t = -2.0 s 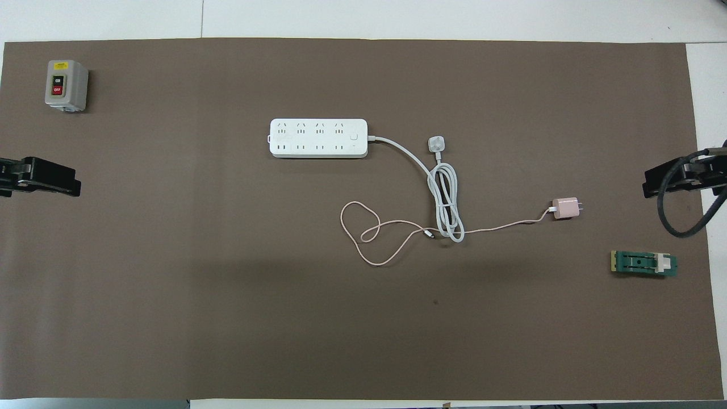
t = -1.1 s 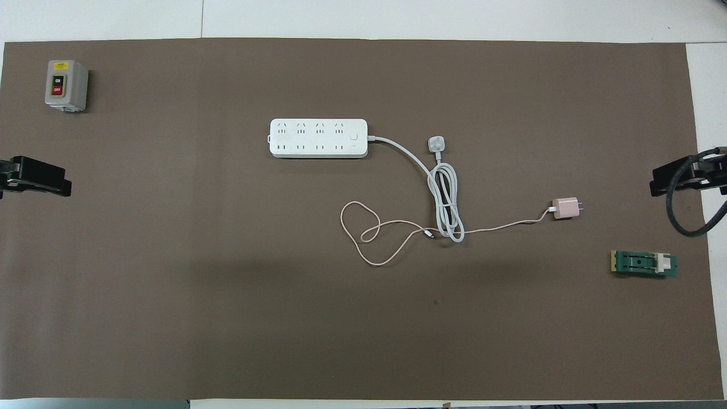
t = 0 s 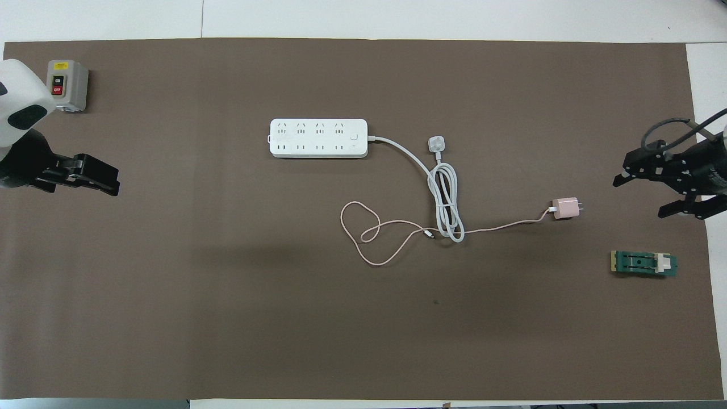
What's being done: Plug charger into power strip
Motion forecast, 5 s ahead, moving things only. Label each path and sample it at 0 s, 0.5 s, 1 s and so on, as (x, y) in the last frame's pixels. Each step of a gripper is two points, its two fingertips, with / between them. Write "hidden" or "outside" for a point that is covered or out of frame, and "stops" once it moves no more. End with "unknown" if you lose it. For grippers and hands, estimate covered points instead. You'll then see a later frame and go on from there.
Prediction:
pink charger: (566, 208) (566, 208) (566, 208) (566, 208) (566, 208) (566, 207) (564, 205) (554, 194) (519, 178) (451, 168) (381, 164)
robot's left gripper: (112, 188)/(52, 186) (151, 179)/(98, 177) (198, 152)/(166, 164) (232, 124)/(220, 146) (264, 145)/(264, 164) (262, 156)/(273, 172) (268, 162)/(278, 178) (276, 162)/(286, 176) (293, 166)/(300, 180) stops
robot's right gripper: (659, 211)/(617, 182) (613, 222)/(589, 183) (592, 222)/(579, 182) (581, 219)/(574, 179) (570, 223)/(563, 184) (568, 224)/(562, 186) (560, 215)/(557, 194) (552, 208)/(549, 187) (520, 190)/(515, 167) (452, 182)/(448, 157) (380, 177)/(379, 151)

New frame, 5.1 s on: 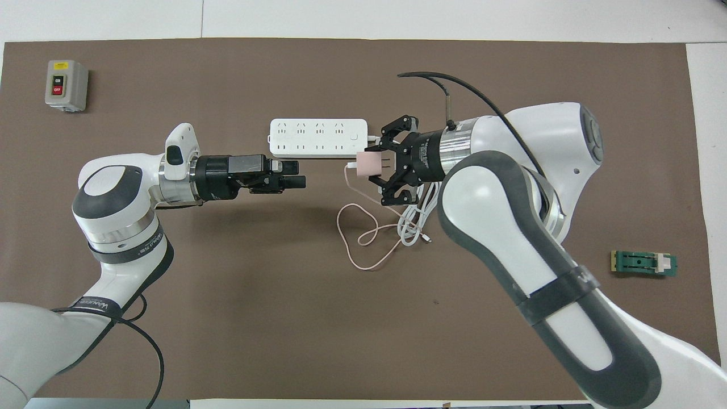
pink charger: (369, 164) (329, 174) (310, 170) (299, 175) (299, 175) (298, 174) (296, 173) (285, 160) (231, 159) (171, 162) (132, 158)
robot's left gripper: (296, 166)/(303, 179) (289, 164)/(298, 177) (289, 164)/(297, 177) (290, 165)/(298, 177) (295, 167)/(301, 176) (299, 169)/(302, 173) (299, 168)/(301, 172) (287, 156)/(288, 160) (223, 143)/(217, 149) (179, 154)/(167, 160) (140, 152)/(125, 157)
robot's right gripper: (367, 179)/(367, 152) (330, 189)/(329, 161) (312, 184)/(311, 157) (302, 190)/(301, 163) (301, 189)/(300, 162) (300, 188)/(300, 161) (307, 194)/(309, 145) (342, 168)/(348, 118) (416, 153)/(420, 101) (479, 165)/(469, 113) (518, 176)/(497, 128)

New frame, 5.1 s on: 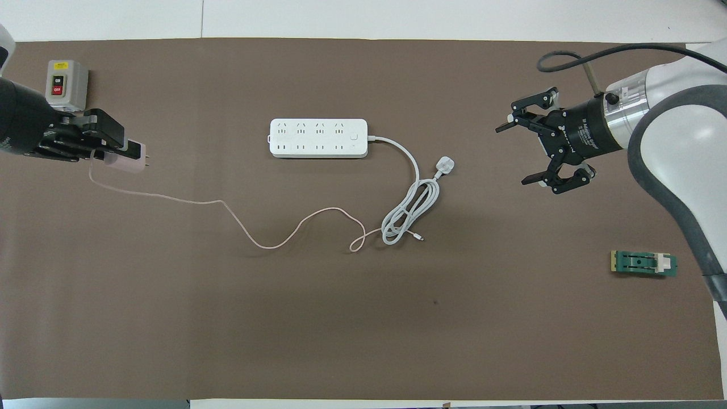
pink charger: (126, 157) (118, 155) (141, 131) (192, 118) (232, 119) (261, 128) (273, 134) (276, 138) stops
robot's left gripper: (134, 152)/(118, 156) (130, 148)/(112, 155) (139, 114)/(125, 127) (196, 110)/(188, 126) (242, 108)/(241, 124) (266, 124)/(266, 138) (271, 130)/(271, 143) (273, 131)/(273, 144) (278, 133)/(278, 147) stops
robot's right gripper: (525, 178)/(501, 131) (570, 186)/(530, 154) (622, 175)/(570, 169) (675, 187)/(614, 189) (696, 194)/(633, 198) (705, 198)/(640, 204) (709, 198)/(644, 203) stops

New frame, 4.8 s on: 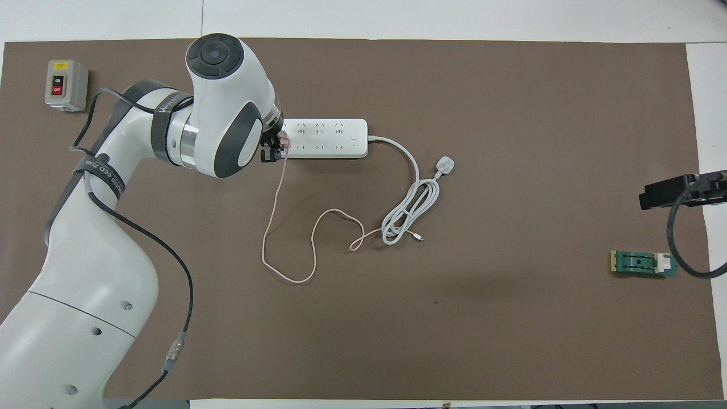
robot's left gripper: (278, 134)/(278, 147) (277, 135)/(278, 148) (277, 135)/(277, 148) (277, 136)/(277, 149) (278, 139)/(278, 152) (278, 138)/(277, 151) (229, 104)/(229, 148) (161, 97)/(148, 146) (69, 114)/(32, 160) (29, 163)/outside (55, 185)/outside

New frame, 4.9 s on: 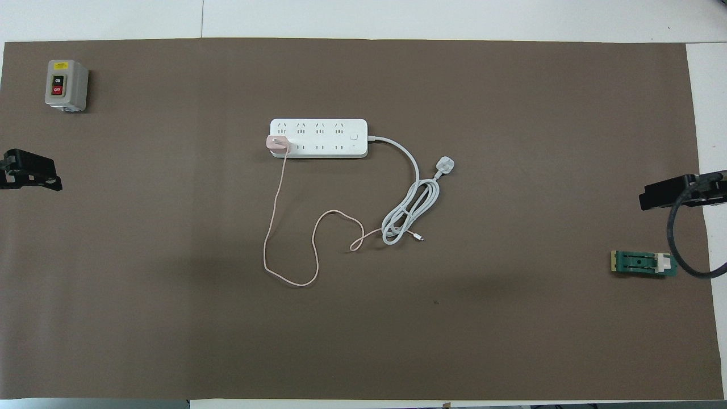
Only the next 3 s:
robot's left gripper: (53, 185)/outside (62, 191)/(2, 195) (61, 193)/(1, 197) (59, 193)/outside (57, 191)/outside (66, 182)/(7, 185) (86, 178)/(28, 179)

